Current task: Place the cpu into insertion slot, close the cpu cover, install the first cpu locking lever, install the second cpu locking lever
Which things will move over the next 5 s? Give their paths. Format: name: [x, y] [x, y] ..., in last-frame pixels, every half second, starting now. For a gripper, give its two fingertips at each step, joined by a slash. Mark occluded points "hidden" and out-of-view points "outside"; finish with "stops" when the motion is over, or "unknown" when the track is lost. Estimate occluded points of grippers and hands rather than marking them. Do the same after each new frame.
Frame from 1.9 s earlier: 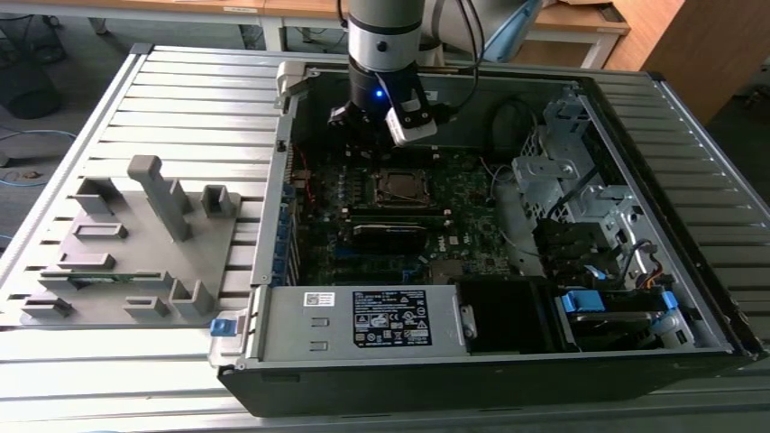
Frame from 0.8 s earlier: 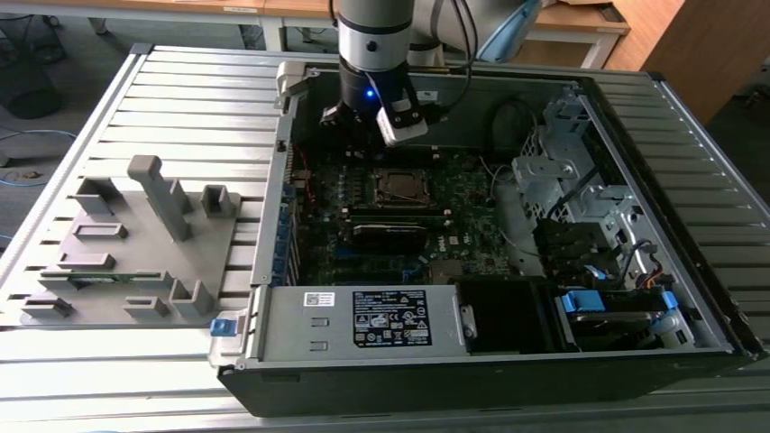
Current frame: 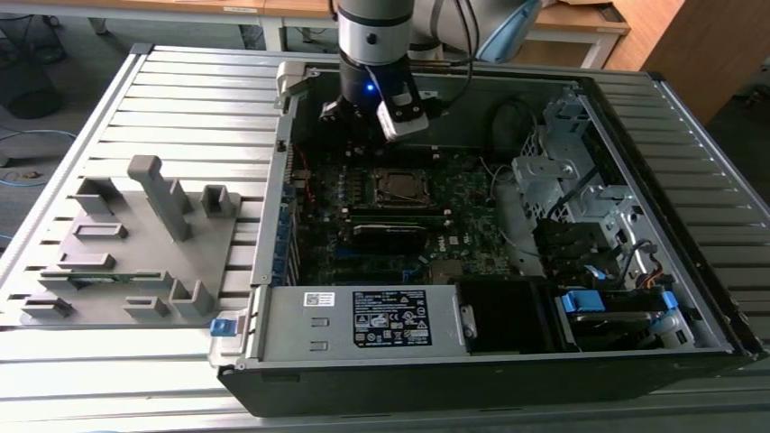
gripper: [374, 169]/[374, 169] [372, 169]/[372, 169] [369, 169]/[368, 169] [369, 168]/[368, 168] [369, 165]/[368, 165] [369, 163]/[368, 163] [369, 163]/[368, 163] [369, 163]/[368, 163] [369, 163]/[368, 163] [368, 158]/[367, 158] [364, 158]/[363, 158]

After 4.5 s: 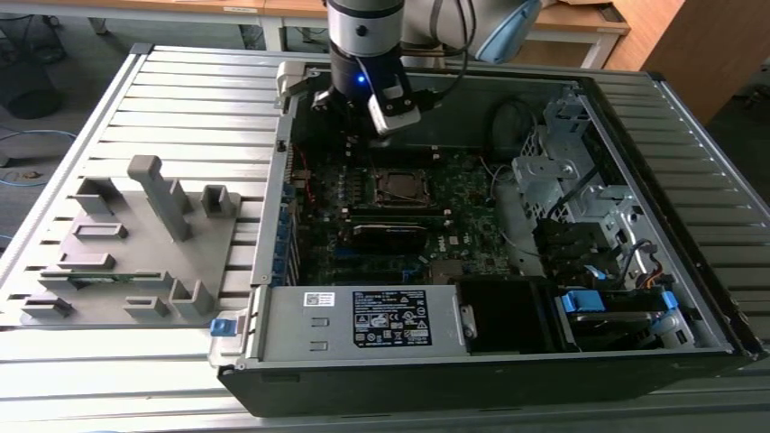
gripper: [368, 158]/[367, 158] [364, 158]/[363, 158] [358, 157]/[358, 157] [357, 151]/[356, 151] [356, 149]/[356, 149] [356, 149]/[356, 149] [357, 147]/[356, 147] [356, 142]/[356, 142] [356, 141]/[356, 141] [357, 142]/[357, 142] [364, 142]/[364, 142]

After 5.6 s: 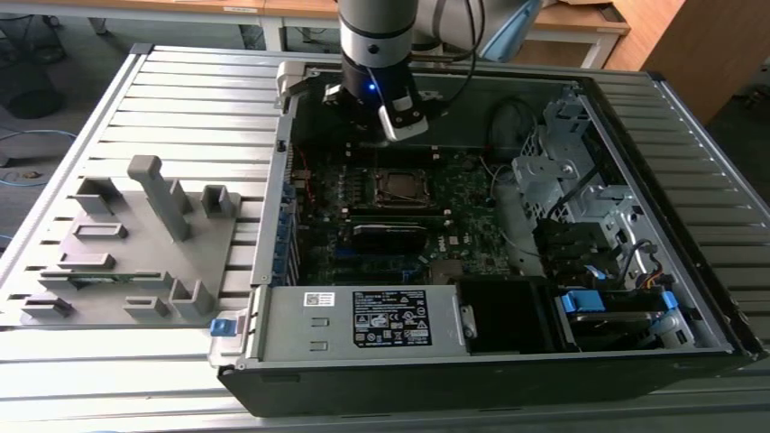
metal CPU locking lever: [379, 152] [390, 157] [396, 160] stops
gripper: [374, 142]/[374, 142] [381, 142]/[381, 142] [383, 142]/[382, 141] [383, 142]/[382, 142] [383, 145]/[382, 145] [383, 146]/[382, 146] [383, 146]/[383, 146] [383, 148]/[383, 148] [384, 152]/[383, 152] stops

